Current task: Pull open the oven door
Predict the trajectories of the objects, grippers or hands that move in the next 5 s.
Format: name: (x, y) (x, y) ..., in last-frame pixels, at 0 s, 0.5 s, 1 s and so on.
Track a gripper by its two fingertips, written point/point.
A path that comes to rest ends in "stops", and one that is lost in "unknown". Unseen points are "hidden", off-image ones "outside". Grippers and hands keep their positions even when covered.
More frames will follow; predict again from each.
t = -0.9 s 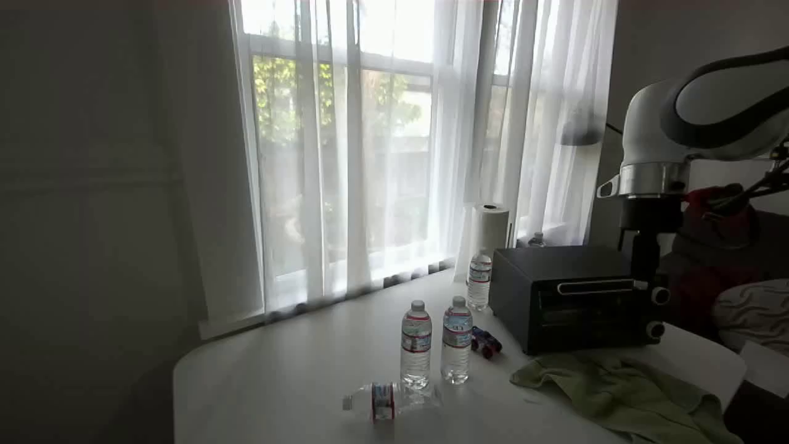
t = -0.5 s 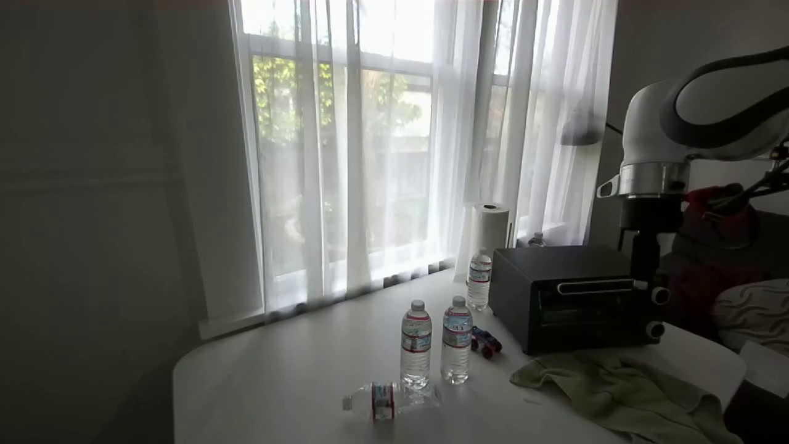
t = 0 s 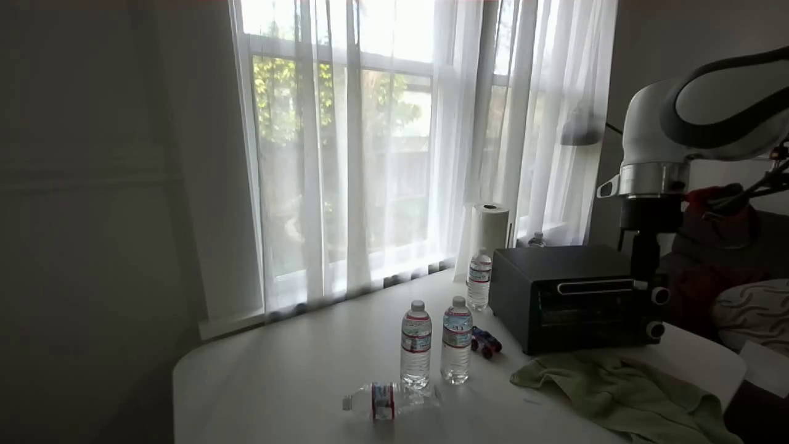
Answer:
glass oven door with handle: (588, 314) (588, 314) (588, 314) (588, 314) (588, 314) (589, 315) (592, 318) (596, 321) (602, 333) (612, 356) (619, 374)
gripper: (644, 297)/(640, 304) (649, 289)/(640, 293) (638, 267)/(623, 267) (603, 265)/(596, 265) (590, 271)/(590, 271) (591, 279)/(591, 279) (598, 284)/(597, 284) (611, 296)/(611, 296) (625, 315)/(625, 315) (644, 337)/(643, 337) (661, 351)/(661, 351)

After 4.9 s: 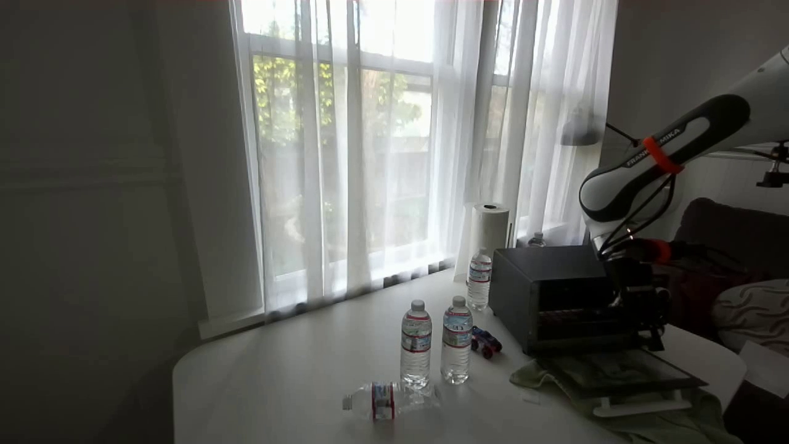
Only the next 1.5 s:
gripper: (659, 350)/(659, 350) (647, 326)/(645, 326) (636, 276)/(617, 276) (628, 240)/(600, 237)

